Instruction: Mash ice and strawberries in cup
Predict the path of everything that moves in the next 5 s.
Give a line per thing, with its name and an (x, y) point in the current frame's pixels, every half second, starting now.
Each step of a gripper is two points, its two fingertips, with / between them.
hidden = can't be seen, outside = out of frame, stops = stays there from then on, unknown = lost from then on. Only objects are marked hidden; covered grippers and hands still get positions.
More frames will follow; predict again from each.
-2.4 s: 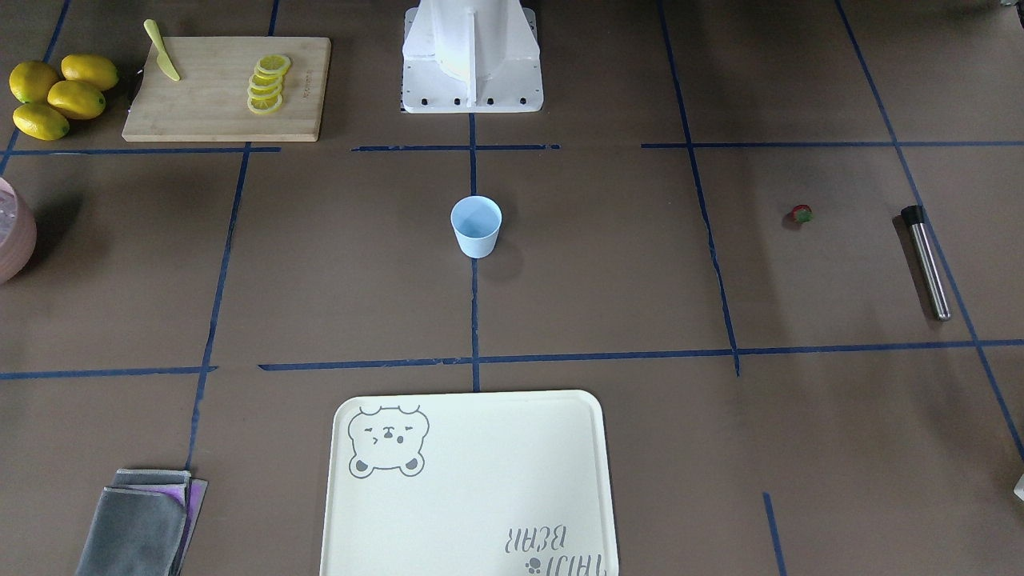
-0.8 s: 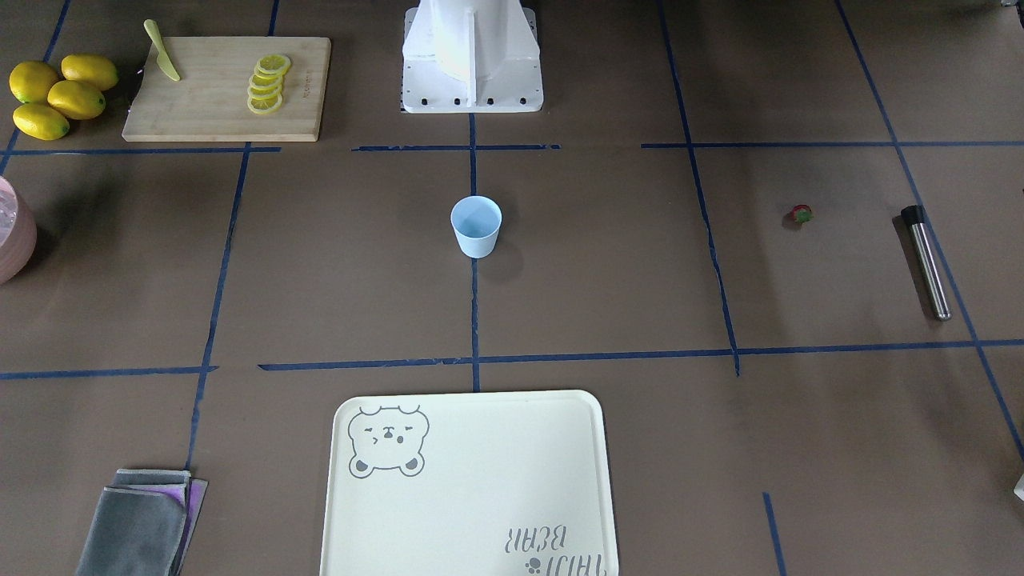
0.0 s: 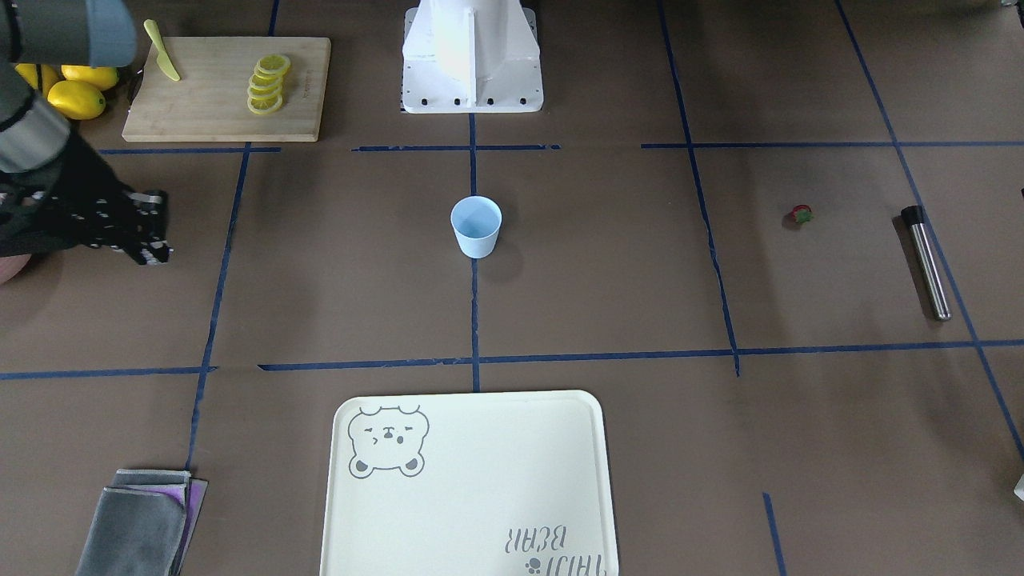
clear ice cube: (154, 256) (335, 229) (461, 210) (467, 213) (474, 215) hidden hidden hidden hidden hidden hidden
robot's left gripper: outside outside outside/(1022, 196) outside/(1022, 196) outside/(1021, 196) outside/(1020, 196) outside/(1020, 196) outside/(1020, 196) outside/(1020, 196) outside/(1015, 197) outside/(1002, 198)
robot's right gripper: (153, 261)/(136, 263) (365, 236)/(348, 237) (493, 223)/(478, 222) (494, 226)/(480, 225) (483, 230)/(469, 229) (497, 229)/(452, 226) (501, 222)/(442, 218) (438, 215)/(375, 217) (273, 237)/(201, 246) (104, 242)/(29, 260) outside

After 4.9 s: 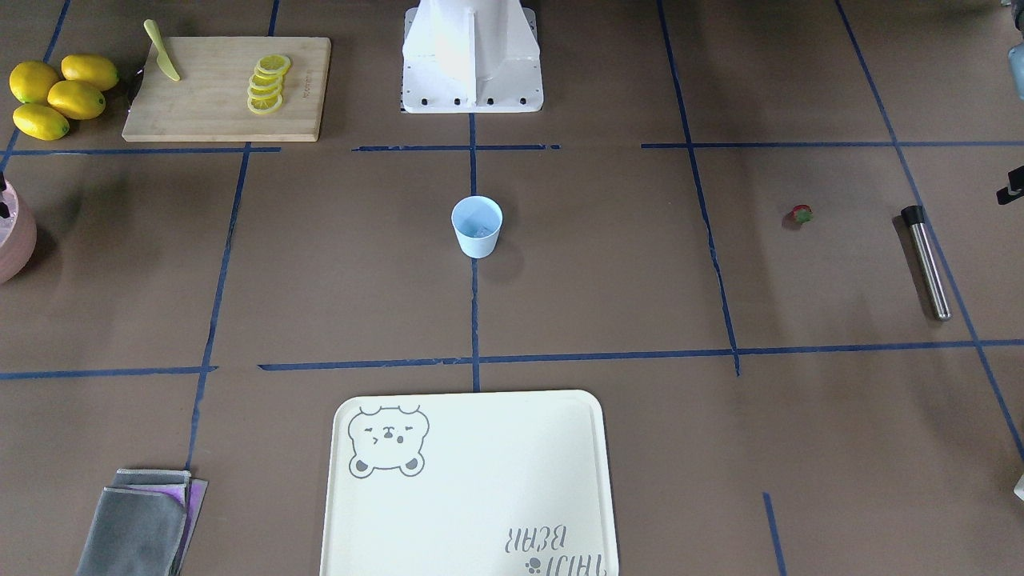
robot's right gripper: outside outside outside outside outside outside outside outside outside outside (51, 245)/(33, 249)

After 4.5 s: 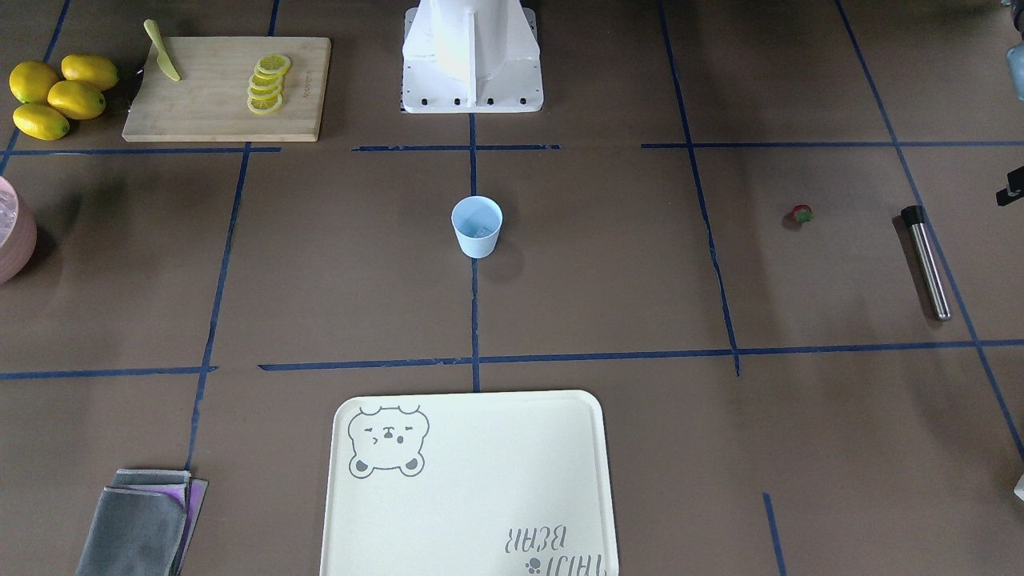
clear ice cube: hidden hidden hidden (427, 208) (471, 198) (479, 210) hidden hidden hidden hidden hidden
robot's left gripper: outside/(1002, 199) outside/(1002, 199) outside/(1003, 203) outside/(1008, 206) outside outside outside outside outside outside outside
robot's right gripper: outside (52, 245)/(34, 249) (262, 256)/(245, 259) (427, 220)/(411, 222) (481, 202)/(466, 203) (488, 217)/(473, 217) (497, 214)/(462, 216) (498, 217)/(438, 220) (384, 265)/(316, 275) (172, 297)/(93, 319) outside

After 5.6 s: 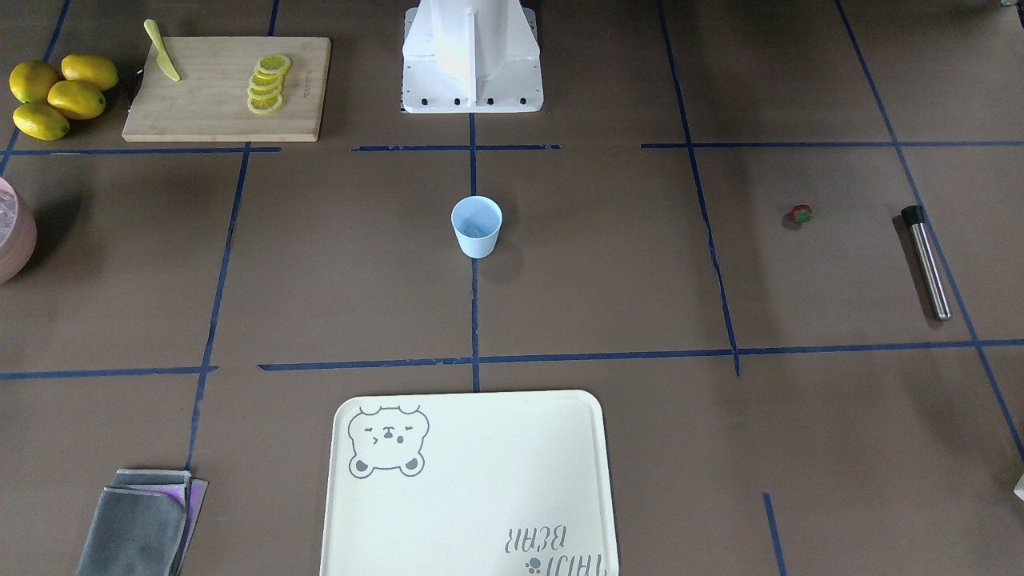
clear ice cube: hidden hidden hidden hidden hidden hidden hidden (74, 278) (215, 258) (421, 227) (479, 212)
robot's right gripper: outside outside outside outside outside outside outside (21, 269)/outside (228, 269)/(205, 271) (428, 232)/(405, 231) (496, 219)/(476, 217)

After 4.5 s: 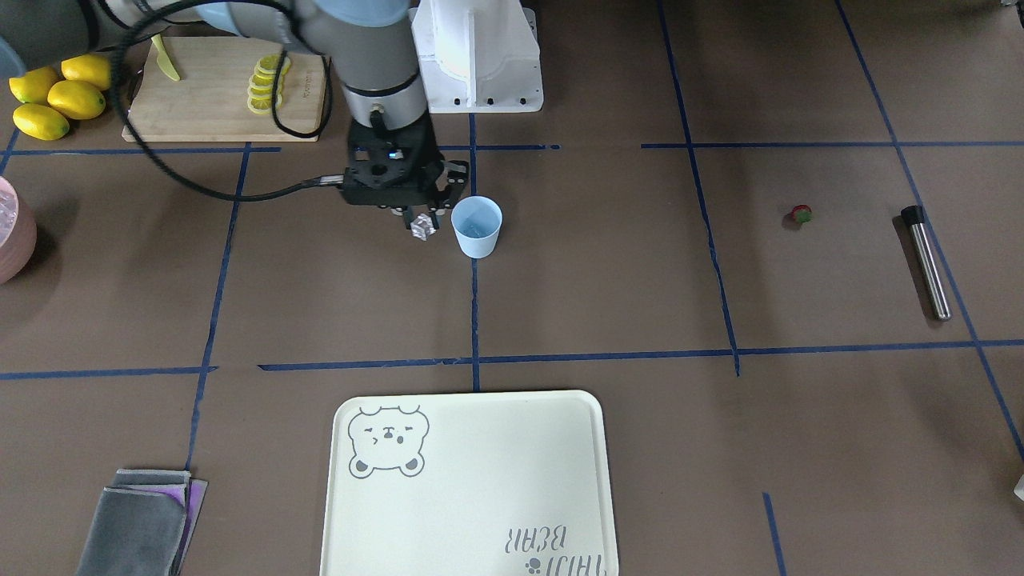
clear ice cube: (422, 227) (479, 212) hidden hidden hidden hidden hidden hidden hidden hidden hidden
robot's left gripper: outside outside outside outside outside outside outside outside outside outside/(1002, 239) (960, 236)/(902, 231)
robot's right gripper: (429, 231)/(406, 231) (496, 218)/(476, 217) (495, 215)/(471, 213) (507, 212)/(449, 209) (454, 253)/(389, 252) (208, 314)/(124, 330) outside outside outside stops

